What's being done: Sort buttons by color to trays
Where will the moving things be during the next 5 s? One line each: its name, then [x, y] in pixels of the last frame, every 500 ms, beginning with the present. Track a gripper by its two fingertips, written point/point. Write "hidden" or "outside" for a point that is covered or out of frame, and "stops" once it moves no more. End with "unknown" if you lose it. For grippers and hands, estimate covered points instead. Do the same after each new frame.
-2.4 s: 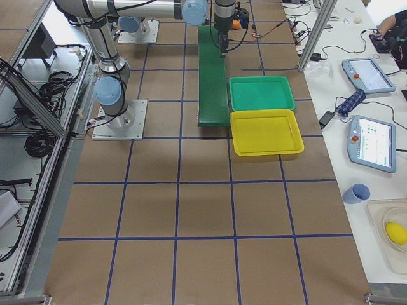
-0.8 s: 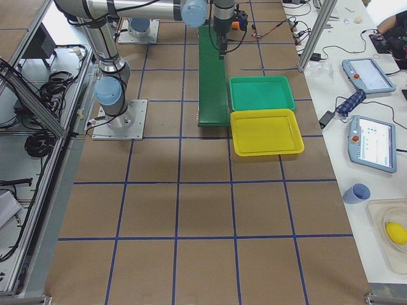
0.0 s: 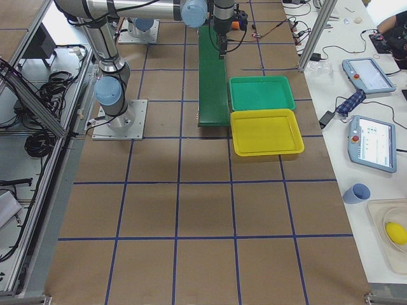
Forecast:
green push button: hidden hidden hidden hidden hidden hidden [210, 36] [210, 38] [210, 40] [210, 42] [210, 44]
robot's left gripper: [207, 14]/[210, 20] [206, 19]/[208, 24] [208, 18]/[209, 20] [210, 15]/[209, 17] [212, 23]/[210, 25] [210, 32]/[210, 34] [214, 27]/[214, 33] [223, 13]/[222, 21] [229, 14]/[227, 20] [228, 19]/[226, 25] [226, 22]/[224, 28]

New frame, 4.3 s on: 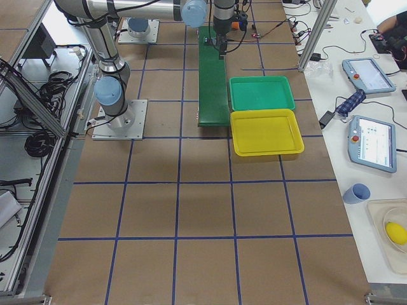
green push button: [210, 41] [210, 43] [210, 45] [210, 48] [210, 50] [211, 52] [211, 54] [211, 56] [211, 58] [211, 61] [211, 63]
plain orange cylinder: [235, 25] [235, 25] [235, 25] hidden hidden hidden [211, 27] [210, 35] [210, 40] [210, 42] [210, 44]
robot's left gripper: [229, 17]/[227, 23] [227, 21]/[224, 27] [226, 23]/[225, 28] [225, 23]/[225, 26] [222, 17]/[220, 20] [216, 17]/[211, 18] [212, 26]/[205, 26] [212, 32]/[204, 32] [217, 23]/[204, 24] [211, 6]/[203, 9] outside/[198, 2]
robot's right gripper: [218, 45]/[221, 59] [218, 45]/[221, 58] [218, 45]/[221, 58] [218, 45]/[221, 58] [218, 45]/[221, 59] [219, 46]/[221, 59] [219, 46]/[221, 59] [219, 46]/[221, 59] [219, 46]/[221, 59] [219, 43]/[221, 56] [218, 36]/[220, 49]

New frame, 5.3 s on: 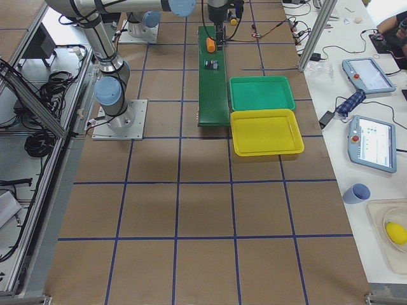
green push button: [211, 64] [211, 67] [211, 69] [211, 72] [211, 74] [211, 77] [212, 80] [212, 82] [213, 84] [216, 84] [219, 84]
plain orange cylinder: [211, 44] [211, 47] [211, 49] [211, 51] [211, 54] [211, 55] hidden hidden hidden hidden hidden
robot's left gripper: outside/[197, 1] outside outside outside/[187, 1] [187, 1]/[190, 4] [189, 0]/[190, 2] outside outside/[210, 1] [208, 18]/[212, 22] [206, 30]/[212, 34] [206, 25]/[214, 32]
robot's right gripper: [219, 36]/[220, 49] [221, 37]/[218, 50] [224, 36]/[222, 50] [225, 37]/[223, 50] [218, 50]/[216, 63] [210, 68]/[209, 81] [209, 77]/[208, 90] [213, 78]/[212, 91] [214, 79]/[212, 91] [213, 83]/[212, 92] [215, 86]/[215, 90]

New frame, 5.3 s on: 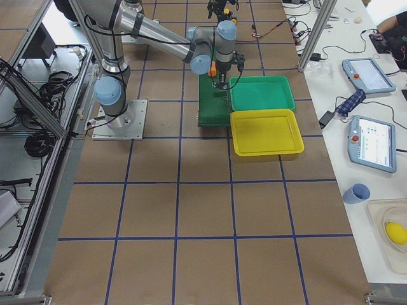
green push button: [220, 85] [231, 88] [242, 92] [250, 96] [250, 99] [250, 101] stops
plain orange cylinder: [212, 69] [212, 71] [212, 74] [212, 76] [212, 78] [212, 81] [212, 83] [212, 86] [212, 89] [212, 92] [212, 94]
orange cylinder with white print: hidden hidden hidden [213, 41] [213, 44] [213, 46] [212, 48] [212, 50] [213, 52] [213, 54] [213, 57]
yellow push button: [225, 13] [225, 13] [225, 13] [225, 13] hidden hidden hidden hidden hidden hidden [212, 30]
robot's left gripper: [208, 19]/[216, 28] [217, 6]/[222, 13] [224, 6]/[229, 12] [228, 9]/[232, 15] [225, 10]/[230, 16] [225, 15]/[229, 19] [225, 16]/[227, 18] [224, 13]/[226, 14] [216, 14]/[219, 17] [211, 24]/[214, 26] [209, 30]/[213, 33]
robot's right gripper: [221, 83]/[221, 88] [233, 84]/[233, 88] [242, 88]/[242, 93] [251, 95]/[251, 99] [250, 95]/[251, 101] [250, 82]/[252, 95] [236, 51]/[239, 63] [224, 38]/[226, 50] [223, 38]/[225, 51] stops

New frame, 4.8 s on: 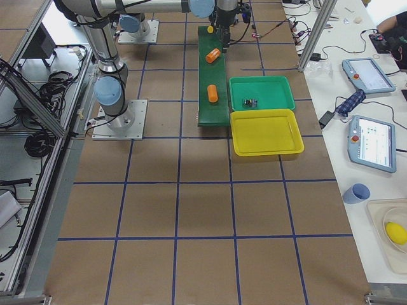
plain orange cylinder: [212, 93] [212, 96] [213, 99] [213, 102] [213, 106] [213, 109] [213, 112] [213, 115] [213, 117] [214, 129] [215, 141]
orange cylinder with white print: [213, 56] [213, 58] [213, 61] [213, 63] [213, 65] [213, 67] [213, 70] [213, 72] [213, 75] [213, 77] [212, 79]
yellow push button: [214, 29] [210, 33] [208, 36] [208, 38] [209, 40] [209, 42] [209, 44] [209, 47] [209, 49] [209, 51] [209, 53]
robot's left gripper: [210, 30]/[213, 32] [208, 24]/[216, 30] [218, 10]/[225, 18] [234, 11]/[237, 18] [234, 17]/[236, 24] [230, 18]/[233, 25] [229, 18]/[232, 25] [231, 21]/[232, 25] [228, 16]/[229, 19] [220, 20]/[219, 23] [217, 24]/[212, 27]

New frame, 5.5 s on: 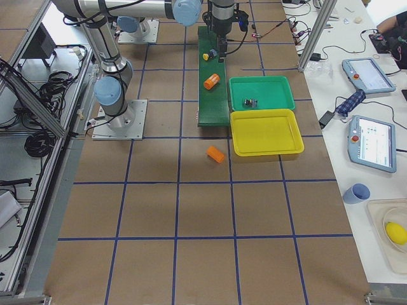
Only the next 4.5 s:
plain orange cylinder: [216, 154] [213, 156] [211, 159] [208, 162] stops
orange cylinder with white print: [212, 81] [212, 84] [212, 87] [212, 89] [212, 92] [212, 95] [212, 97] [212, 100] [211, 102] [211, 104]
yellow push button: [209, 55] [209, 58] [209, 60] [209, 62] [209, 64] [209, 67] [209, 69] [209, 71] [210, 74] [210, 75]
robot's left gripper: [216, 30]/[209, 31] [212, 33]/[205, 34] [218, 28]/[205, 30] [226, 9]/[215, 15] [227, 8]/[217, 12] [230, 15]/[219, 18] [227, 16]/[217, 19] [223, 18]/[219, 19] [225, 16]/[220, 17] [220, 21]/[215, 23]
robot's right gripper: [218, 49]/[221, 62] [216, 50]/[220, 64] [215, 53]/[219, 67] [210, 60]/[213, 74] [208, 60]/[210, 73] [207, 64]/[209, 76] [209, 70]/[210, 82] [208, 74]/[210, 86] [204, 77]/[210, 88] [202, 80]/[212, 89]

